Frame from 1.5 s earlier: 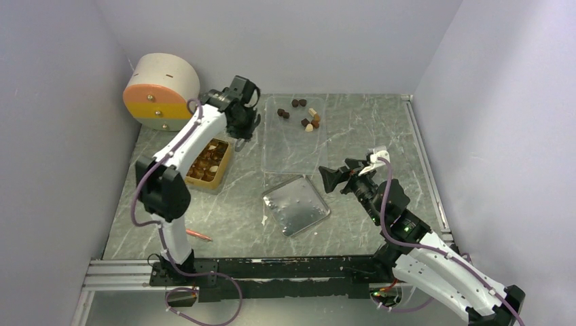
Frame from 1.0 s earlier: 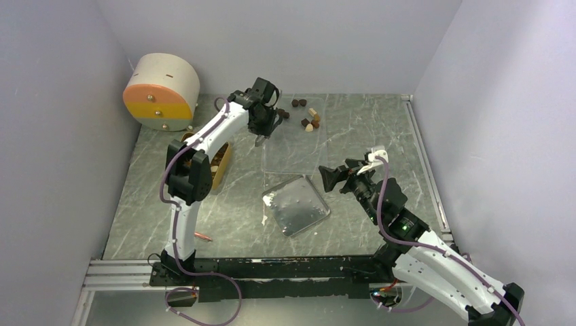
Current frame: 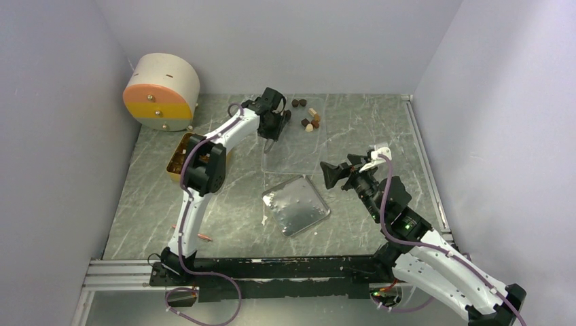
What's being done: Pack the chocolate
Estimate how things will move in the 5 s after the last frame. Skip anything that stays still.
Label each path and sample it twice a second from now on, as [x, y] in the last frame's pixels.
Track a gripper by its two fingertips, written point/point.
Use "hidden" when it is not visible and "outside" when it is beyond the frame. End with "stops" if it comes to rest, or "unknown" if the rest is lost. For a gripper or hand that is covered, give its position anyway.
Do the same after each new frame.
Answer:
robot's left gripper: [271, 139]/[277, 140] [272, 139]/[277, 140] [270, 134]/[275, 135] [259, 133]/[264, 133] [235, 148]/[240, 149] [209, 165]/[215, 165] [195, 184]/[201, 183] [198, 187]/[203, 186] [195, 188]/[204, 187] [199, 169]/[207, 168] [228, 138]/[235, 138]

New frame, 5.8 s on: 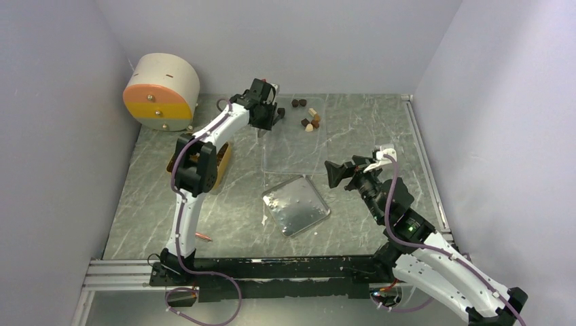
round dark chocolate: [281, 112] [281, 110] [282, 109] [282, 111] [284, 118] [286, 124] [278, 124] [244, 128] hidden hidden hidden
robot's left gripper: [264, 128]/[271, 129] [266, 124]/[272, 125] [267, 124]/[272, 125] [267, 125]/[272, 126] [267, 129]/[271, 130] [270, 140]/[274, 141] [261, 141]/[266, 142] [230, 148]/[235, 148] [189, 163]/[194, 162] [181, 172]/[187, 171] [185, 178]/[192, 177]

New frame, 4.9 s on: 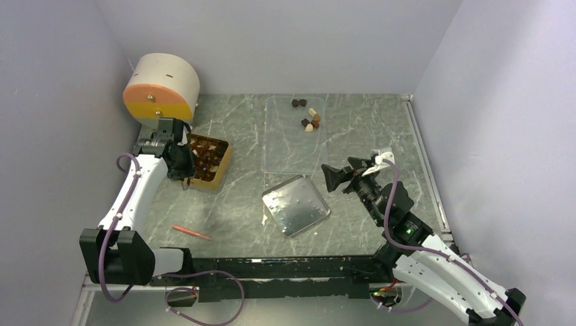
square dark chocolate: [305, 122] [305, 122] [305, 122] [305, 122] [305, 122] [305, 122] [306, 121] [307, 119] [308, 118] [304, 113] [290, 108]
robot's left gripper: [185, 178]/[191, 177] [183, 177]/[191, 175] [188, 159]/[194, 158] [223, 153]/[229, 153] [259, 141]/[265, 142] [275, 138]/[281, 141] [280, 139]/[286, 142] [285, 136]/[291, 139] [288, 135]/[293, 138] [284, 136]/[289, 138] [275, 125]/[279, 126]

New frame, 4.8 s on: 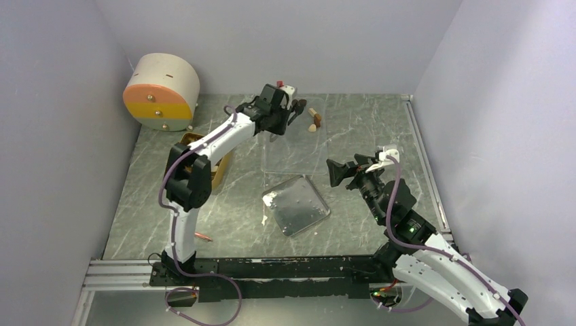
square dark chocolate: [300, 107] [277, 110] hidden hidden hidden hidden hidden hidden hidden hidden hidden
robot's left gripper: [280, 129]/[285, 130] [260, 133]/[265, 134] [211, 152]/[217, 152] [181, 170]/[187, 169] [177, 171]/[184, 170] [177, 172]/[186, 169] [183, 153]/[191, 151] [221, 144]/[228, 144] [268, 140]/[275, 142] [291, 138]/[298, 141] [294, 140]/[300, 143]

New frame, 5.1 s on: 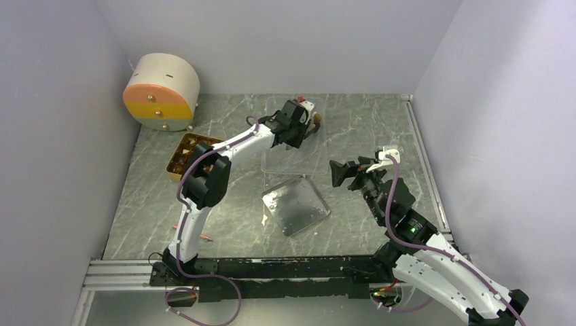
robot's left gripper: [294, 140]/[301, 143] [295, 140]/[300, 142] [287, 143]/[292, 145] [280, 143]/[284, 145] [246, 146]/[251, 147] [210, 155]/[216, 155] [181, 168]/[187, 167] [175, 176]/[181, 174] stops

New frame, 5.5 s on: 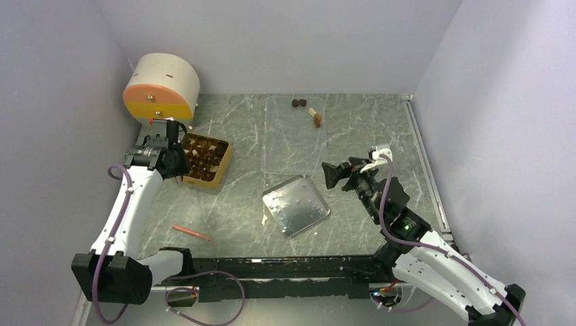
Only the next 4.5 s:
robot's left gripper: [177, 173]/[184, 171] [201, 149]/[207, 148] [258, 134]/[265, 136] [274, 126]/[280, 129] [279, 126]/[284, 128] [281, 123]/[287, 125] [282, 124]/[287, 125] [282, 125]/[286, 126] [273, 121]/[277, 122] [278, 126]/[283, 127]

